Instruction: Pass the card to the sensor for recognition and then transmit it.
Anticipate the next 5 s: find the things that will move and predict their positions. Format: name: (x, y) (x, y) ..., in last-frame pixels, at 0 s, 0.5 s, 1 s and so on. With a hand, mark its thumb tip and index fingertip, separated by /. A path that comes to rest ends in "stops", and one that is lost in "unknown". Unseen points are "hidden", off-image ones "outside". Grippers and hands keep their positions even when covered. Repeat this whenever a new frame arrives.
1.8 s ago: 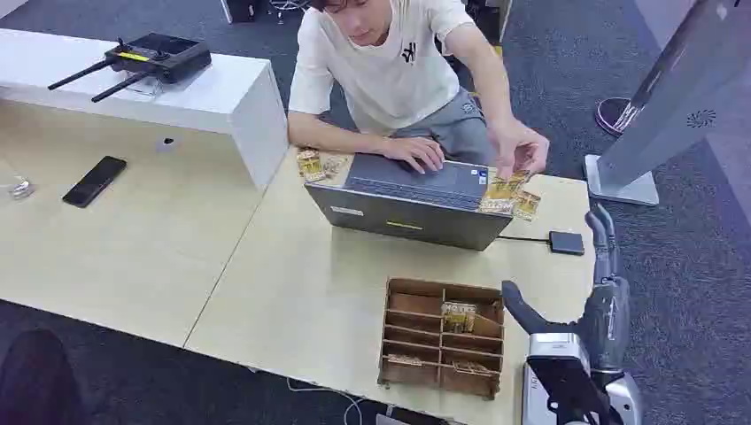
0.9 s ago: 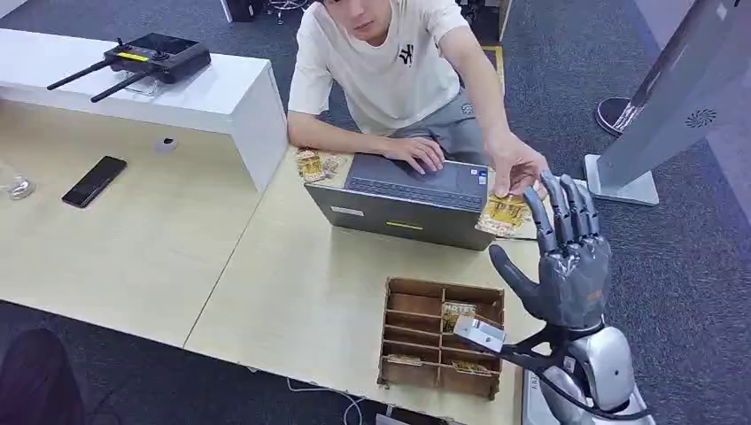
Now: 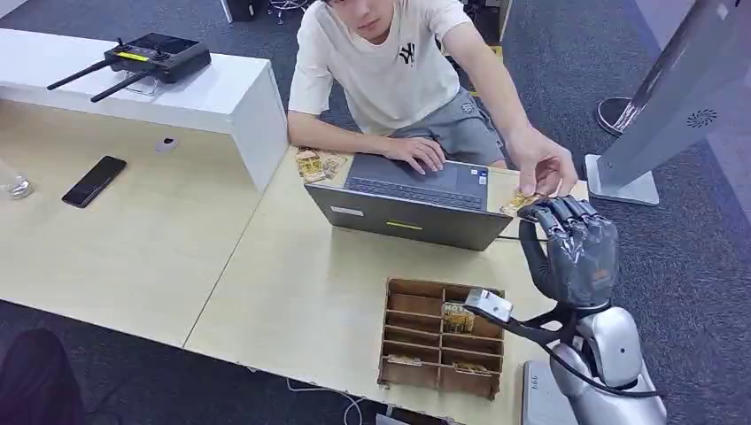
yellow hotel card: (523, 205) (534, 212) (541, 215) (544, 240) (546, 266) (549, 291) (553, 302) (561, 317) (570, 332) (571, 342) (562, 346)
yellow hotel card: (526, 205) (526, 205) (527, 205) (525, 205) (524, 205) (522, 204) (502, 142) hidden hidden hidden hidden
robot hand: (526, 222)/(521, 211) (529, 222)/(526, 211) (544, 218)/(542, 208) (550, 243)/(546, 231) (555, 268)/(549, 253) (560, 294)/(553, 276) (561, 301)/(555, 285) (569, 314)/(565, 298) (576, 327)/(575, 311) (578, 335)/(577, 320) (572, 336)/(568, 321)
human hand on the right: (527, 194)/(546, 191) (537, 203)/(552, 197) (518, 195)/(535, 195) (517, 195)/(535, 197) (516, 195)/(534, 199) (515, 195)/(534, 201) (496, 149)/(502, 154) (479, 153)/(485, 157) (462, 156)/(469, 161) (451, 157)/(458, 162) (449, 155)/(455, 160)

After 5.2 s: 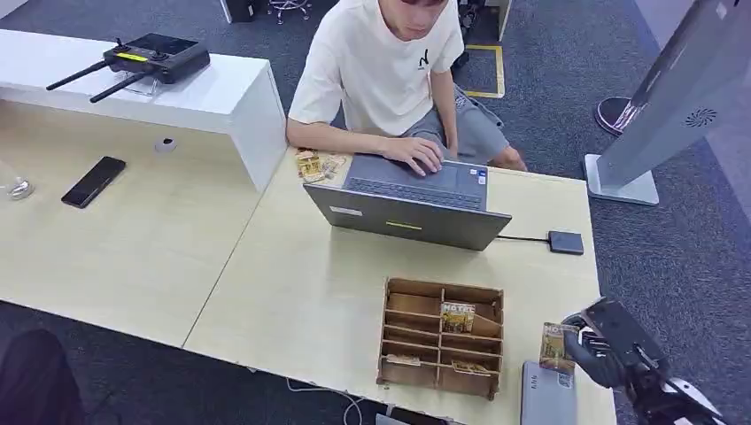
yellow hotel card: (559, 348) (560, 357) (565, 374) (564, 385) (562, 386) (561, 387) (561, 387) (554, 389) (550, 387) (550, 387) (549, 381)
robot hand: (569, 336)/(564, 322) (568, 343)/(564, 330) (572, 359)/(568, 346) (571, 370)/(565, 357) (569, 371)/(564, 358) (568, 372)/(563, 359) (567, 372)/(561, 359) (560, 373)/(555, 360) (556, 370)/(552, 358) stops

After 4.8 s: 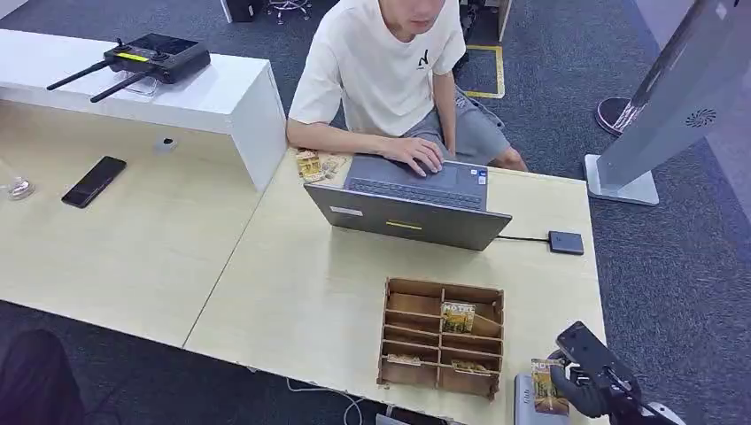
yellow hotel card: (550, 387) (547, 371) (548, 327) (573, 271) (562, 233) (522, 184) (487, 140) (483, 131) hidden hidden hidden
robot hand: (556, 369)/(552, 357) (554, 357)/(550, 345) (561, 316)/(558, 303) (591, 268)/(591, 255) (585, 232)/(585, 218) (544, 179)/(543, 165) (505, 131)/(504, 118) (498, 125)/(498, 110) (493, 129)/(498, 113) (488, 135)/(497, 117) (477, 145)/(499, 112)
human hand on the right: (446, 153)/(453, 158) (446, 153)/(453, 158) (446, 153)/(453, 158) (446, 153)/(453, 158) (446, 153)/(453, 158) (448, 155)/(458, 160) (469, 138)/(481, 145) (487, 128)/(500, 135) (473, 139)/(488, 150) (468, 157)/(482, 169) (487, 167)/(500, 176)
bystander's hand: outside outside outside outside outside outside outside (1, 255)/(11, 256) (3, 253)/(25, 258) (4, 259)/(39, 264) outside

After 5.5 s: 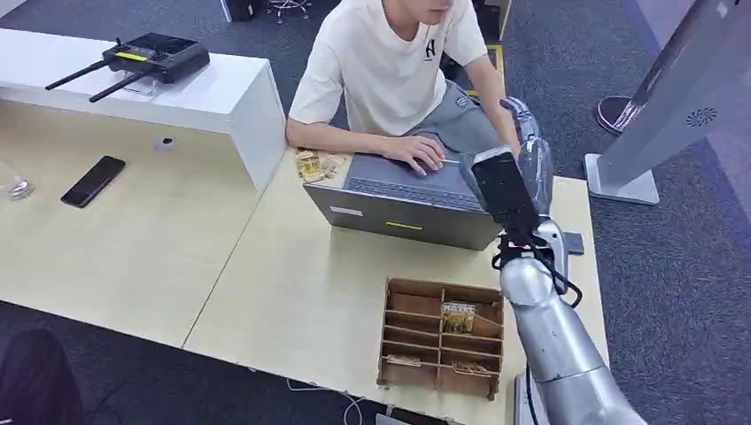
yellow hotel card: hidden hidden hidden (534, 205) (534, 205) (535, 205) (536, 205) (543, 197) (535, 195) (507, 201) (478, 207)
robot hand: (464, 157)/(503, 102) (473, 208)/(495, 171) (483, 258)/(486, 239) (493, 309)/(478, 308) (485, 324)/(478, 323) (481, 339)/(477, 339) (480, 353)/(476, 356) (473, 377)/(467, 355) (468, 390)/(462, 356) stops
human hand on the right: (508, 170)/(523, 178) (516, 178)/(531, 182) (523, 186)/(539, 186) (530, 194)/(547, 189) (530, 194)/(547, 190) (532, 194)/(547, 190) (534, 194)/(548, 189) (541, 187)/(553, 185) (536, 185)/(547, 185) (513, 189)/(523, 193) (490, 193)/(499, 202)

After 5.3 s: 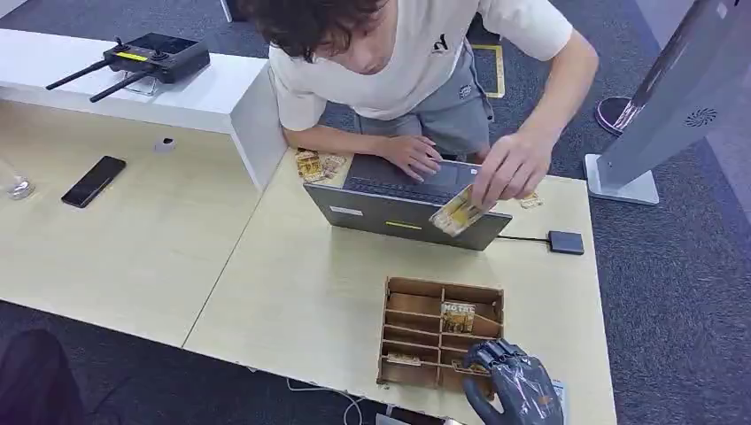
yellow hotel card: (461, 210) hidden (417, 332) stops
yellow hotel card: (472, 369) (472, 369) (472, 369) (472, 369) (477, 369) (479, 362) (477, 349) (484, 333) (503, 310) (505, 301) (468, 315)
stack of yellow cards: (310, 166) (310, 166) (310, 166) (310, 166) (310, 166) (309, 166) (309, 166) (308, 167) (305, 167) (300, 155) (316, 118)
pale patterned card: (331, 166) (331, 166) (331, 166) (331, 166) (331, 166) (329, 166) (326, 166) (324, 167) (324, 167) (317, 168) (316, 168)
robot hand: (468, 383)/(465, 362) (468, 383)/(465, 360) (472, 385)/(468, 359) (472, 386)/(467, 358) (471, 376)/(468, 362) (475, 362)/(473, 353) (480, 347)/(478, 338) (491, 329)/(486, 321) (508, 307)/(500, 300) (507, 298)/(498, 291) (468, 322)/(462, 304)
human hand on the right: (476, 195)/(485, 207) (402, 332)/(415, 344) (404, 335)/(417, 345) (494, 164)/(507, 180) (498, 178)/(517, 194) (497, 178)/(518, 197) (497, 178)/(518, 197) (496, 178)/(518, 197) (496, 178)/(518, 197) (496, 178)/(518, 197) (430, 124)/(432, 139)
human hand on the left: (421, 180)/(434, 173) (422, 180)/(435, 171) (422, 180)/(435, 171) (422, 177)/(437, 169) (417, 147)/(431, 141) (389, 138)/(390, 137) (350, 152)/(329, 159) (324, 161)/(291, 170) (320, 160)/(289, 165) (315, 153)/(288, 153) (323, 115)/(302, 121)

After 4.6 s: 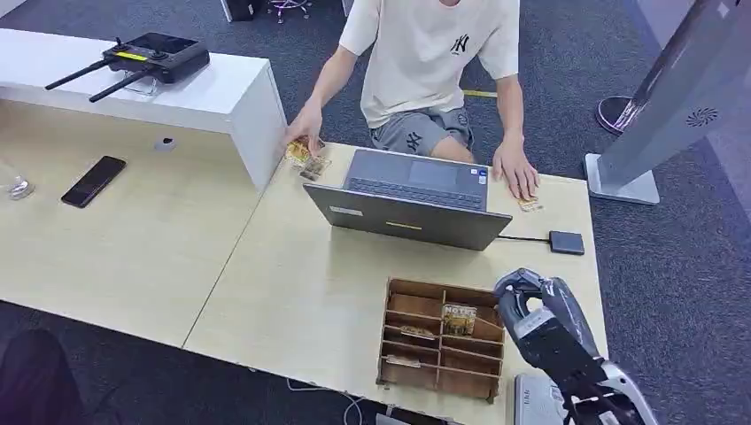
yellow hotel card: (505, 301) (459, 318) (459, 329) hidden hidden hidden hidden hidden (459, 325) hidden hidden
stack of yellow cards: (299, 153) (320, 109) hidden hidden (419, 121) (419, 125) (392, 133) (338, 152) (295, 168) stops
pale patterned card: (316, 168) (316, 168) (322, 172) (368, 147) (419, 121) (419, 125) (392, 133) (338, 152) (295, 168) stops
robot hand: (506, 297)/(498, 290) (459, 329)/(453, 308) (444, 338)/(446, 322) (428, 356)/(425, 328) (412, 371)/(404, 335) (412, 352)/(406, 328) (418, 332)/(415, 305) (424, 324)/(422, 292) (428, 319)/(427, 285) (421, 330)/(418, 303) (415, 341)/(410, 321)
human hand on the right: (496, 178)/(518, 197) (413, 110)/(411, 124) (332, 158)/(336, 170) (367, 143)/(367, 153) (424, 117)/(419, 128) (429, 113)/(430, 133) (423, 113)/(427, 138) (420, 124)/(428, 143) (424, 136)/(435, 150) (457, 155)/(471, 168) (489, 174)/(506, 186)
human hand on the left: (315, 151)/(287, 150) (325, 106)/(305, 114) (387, 113)/(376, 123) (403, 117)/(399, 128) (413, 119)/(413, 132) (411, 120)/(408, 131) (386, 125)/(377, 132) (348, 145)/(330, 149) (318, 164)/(294, 166) (317, 182)/(304, 188) (317, 200)/(314, 210)

